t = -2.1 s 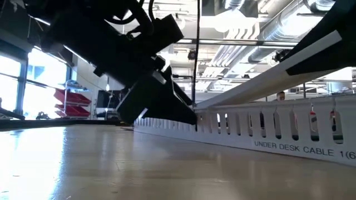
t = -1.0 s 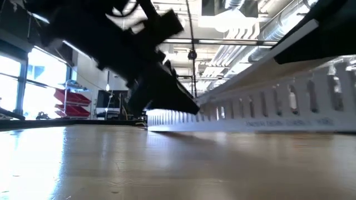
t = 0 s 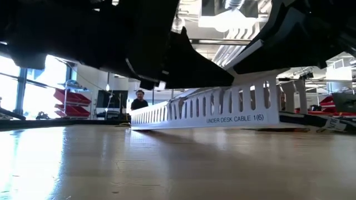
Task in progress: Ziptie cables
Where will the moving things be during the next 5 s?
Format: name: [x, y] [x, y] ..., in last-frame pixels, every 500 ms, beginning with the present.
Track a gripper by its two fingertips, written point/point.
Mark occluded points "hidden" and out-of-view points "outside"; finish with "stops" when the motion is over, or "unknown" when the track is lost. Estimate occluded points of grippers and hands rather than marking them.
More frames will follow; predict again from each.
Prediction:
white slotted cable duct: [215, 109] [218, 122] [210, 117] [198, 107] [199, 108] [200, 109] [199, 107] [198, 105] [186, 104] [156, 107] [126, 109]
white duct cover: [204, 88] [203, 92] [195, 90] [186, 87] [187, 87] [188, 87] [187, 85] [185, 83] [173, 83] [147, 86] [121, 89]
black zip tie: [173, 86] [172, 86] [165, 77] [158, 66] [158, 64] [159, 62] [158, 61] [155, 60] [148, 62] [133, 68] [119, 73]
black cable bundle: [229, 114] [232, 128] [225, 123] [216, 113] [216, 114] [216, 115] [214, 113] [212, 110] [198, 109] [168, 112] [137, 114]
robot's left gripper: [231, 81]/[232, 81] [238, 129]/[238, 129] [240, 115]/[240, 115] [202, 19]/[202, 19] [148, 50]/[145, 51] [139, 98]/[134, 104] [136, 96]/[133, 102] [156, 98]/[157, 104] [198, 49]/[209, 50] [203, 72]/[210, 79] [186, 80]/[187, 81]
robot's right gripper: [237, 73]/[237, 73] [232, 63]/[232, 63] [229, 70]/[229, 70] [233, 72]/[233, 72] [235, 73]/[235, 72] [240, 69]/[240, 69] [241, 69]/[241, 69] [226, 36]/[226, 36] [226, 65]/[226, 65] [220, 61]/[220, 61] [257, 66]/[242, 58]

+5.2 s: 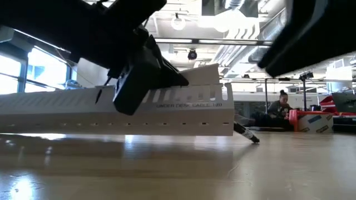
white slotted cable duct: [114, 110] [118, 107] [122, 105] [123, 106] [124, 106] [123, 108] [122, 111] [118, 107] [110, 86] [109, 88] [114, 113]
white duct cover: [110, 91] [113, 87] [116, 84] [117, 84] [118, 84] [117, 86] [116, 90] [111, 87] [101, 68] [100, 67] [108, 84]
black zip tie: [113, 75] [118, 72] [122, 69] [122, 68] [122, 68] [124, 71] [127, 76] [124, 71] [110, 52] [96, 50] [85, 64]
black cable bundle: [125, 115] [130, 113] [136, 111] [136, 111] [137, 111] [136, 113] [134, 115] [129, 112] [117, 89] [114, 90] [120, 114]
robot's left gripper: [187, 80]/[187, 81] [192, 70]/[192, 71] [195, 64]/[196, 64] [199, 57]/[199, 58] [200, 57]/[200, 58] [198, 76]/[201, 79] [201, 89]/[206, 89] [196, 86]/[196, 87] [185, 59]/[185, 59] [167, 36]/[167, 36] [188, 73]/[188, 74]
robot's right gripper: [264, 75]/[257, 68] [233, 100]/[238, 100] [223, 110]/[223, 110] [229, 124]/[229, 124] [233, 130]/[233, 130] [230, 121]/[230, 121] [232, 123]/[232, 123] [228, 117]/[228, 117] [232, 115]/[232, 115] [257, 126]/[257, 126] [254, 59]/[245, 50]

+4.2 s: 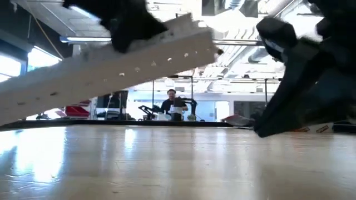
white slotted cable duct: [106, 73] [111, 98] [120, 114] [132, 111] [133, 108] [137, 109] [142, 115] [149, 118] [154, 116] [157, 116] [160, 116]
white duct cover: [96, 57] [104, 74] [113, 85] [122, 78] [126, 79] [131, 81] [136, 87] [140, 89] [142, 90] stops
black zip tie: [103, 42] [92, 56] [91, 63] [96, 54] [106, 54] [112, 56] [122, 59] [133, 61] [137, 61] [143, 61] [150, 61]
black cable bundle: [110, 76] [116, 100] [124, 115] [134, 112] [136, 110] [140, 111] [145, 117] [151, 120] [155, 118] [158, 118] [161, 117]
robot's left gripper: [171, 36]/[171, 36] [173, 54]/[173, 54] [201, 72]/[202, 72] [222, 60]/[225, 67] outside [76, 57]/[48, 49] [48, 113]/[22, 120] [74, 127]/[60, 138] [84, 128]/[74, 141] [88, 124]/[80, 137] [102, 112]/[95, 126]
robot's right gripper: [255, 141]/[255, 141] [263, 86]/[262, 86] [239, 85]/[228, 70] [227, 92]/[226, 92] [229, 91]/[229, 91] [239, 88]/[239, 88] [242, 94]/[242, 94] [244, 81]/[244, 81] [241, 58]/[241, 58] [228, 43]/[228, 43] [243, 82]/[243, 82]

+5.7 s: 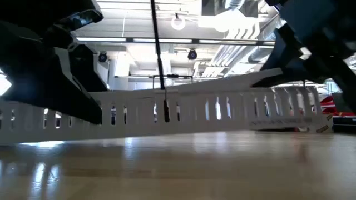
white slotted cable duct: [164, 116] [155, 119] [142, 125] [145, 122] [150, 124] [154, 125] [155, 125] [157, 125] [159, 125] [161, 124] [165, 124]
white duct cover: [145, 93] [135, 98] [123, 100] [125, 99] [131, 100] [130, 100] [132, 101] [135, 102] [135, 103] [126, 102] [117, 104]
black zip tie: [160, 61] [146, 63] [128, 66] [136, 64] [144, 66] [145, 66] [151, 66] [157, 66] [163, 66] [169, 65] [181, 66]
black cable bundle: [164, 117] [155, 121] [142, 126] [145, 123] [150, 125] [154, 125] [155, 125] [157, 125] [159, 125] [161, 123] [164, 124]
robot's left gripper: [123, 105]/[115, 118] [130, 122]/[125, 136] [150, 122]/[147, 133] [85, 128]/[63, 141] [69, 151]/[50, 161] [86, 146]/[72, 155] [86, 146]/[75, 155] [87, 146]/[76, 155] [89, 146]/[76, 155] [104, 142]/[95, 148] [122, 137]/[116, 142]
robot's right gripper: [245, 87]/[245, 87] [238, 90]/[238, 90] [225, 106]/[225, 106] [234, 107]/[234, 107] [240, 105]/[240, 105] [229, 105]/[229, 105] [247, 111]/[242, 99] [297, 91]/[285, 81] [263, 104]/[263, 104] [237, 100]/[237, 100] [225, 108]/[225, 108]

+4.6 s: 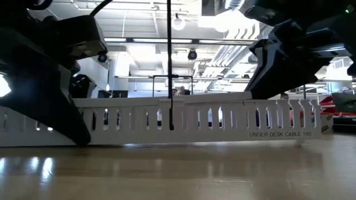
white slotted cable duct: [161, 123] [166, 124] [172, 125] [178, 126] [180, 126] [183, 122] [191, 113] [188, 124] [187, 124] stops
white duct cover: [125, 102] [116, 104] [111, 104] [106, 104] [101, 104] [98, 103] [96, 99] [99, 103] stops
black zip tie: [170, 65] [184, 66] [195, 66] [206, 67] [208, 67] [212, 64] [218, 57] [210, 66] [220, 67] [216, 67] [215, 67]
black cable bundle: [161, 123] [165, 124] [170, 124] [175, 124] [176, 124] [178, 121] [180, 114] [178, 123] stops
robot's left gripper: [109, 140]/[100, 146] [124, 136]/[119, 141] [136, 141]/[133, 148] [143, 141]/[140, 147] [145, 141]/[143, 146] [145, 140]/[143, 146] [147, 136]/[146, 142] [135, 149]/[130, 156] [134, 149]/[128, 157] stops
robot's right gripper: [233, 100]/[233, 100] [221, 110]/[221, 110] [213, 110]/[213, 110] [205, 116]/[205, 116] [195, 112]/[195, 112] [190, 114]/[188, 112] [206, 76]/[197, 75] [203, 56]/[195, 58] [219, 101]/[202, 103] [214, 134]/[205, 131] [210, 133]/[205, 132]

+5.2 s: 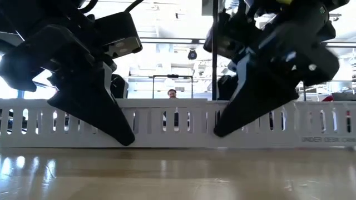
white slotted cable duct: [184, 125] [186, 126] [189, 126] [190, 126] [190, 126] [186, 126] [191, 125] [200, 117] [203, 112] [202, 100] [203, 88]
white duct cover: [96, 103] [97, 103] [99, 103] [99, 103] [98, 103] [98, 103] [101, 102] [103, 99] [101, 98] [99, 92] [98, 88]
black zip tie: [215, 67] [218, 67] [222, 68] [222, 68] [220, 68] [223, 68] [230, 67] [241, 60] [245, 56] [239, 47] [234, 39]
black cable bundle: [175, 124] [177, 124] [179, 125] [180, 125] [180, 124] [177, 124] [180, 124] [183, 119] [182, 117] [183, 106] [184, 96]
robot's left gripper: [133, 150]/[126, 157] [133, 149]/[127, 156] [135, 149]/[128, 155] [159, 134]/[145, 135] [54, 103]/outside outside outside outside outside outside outside
robot's right gripper: [216, 134]/[204, 132] [205, 122]/[196, 124] [205, 126]/[200, 125] [207, 129]/[202, 127] [212, 134]/[206, 131] [212, 135]/[207, 132] [218, 137]/[211, 133] [248, 102]/[222, 103] [249, 115]/[230, 114] [248, 99]/[224, 103] [266, 34]/[242, 44]

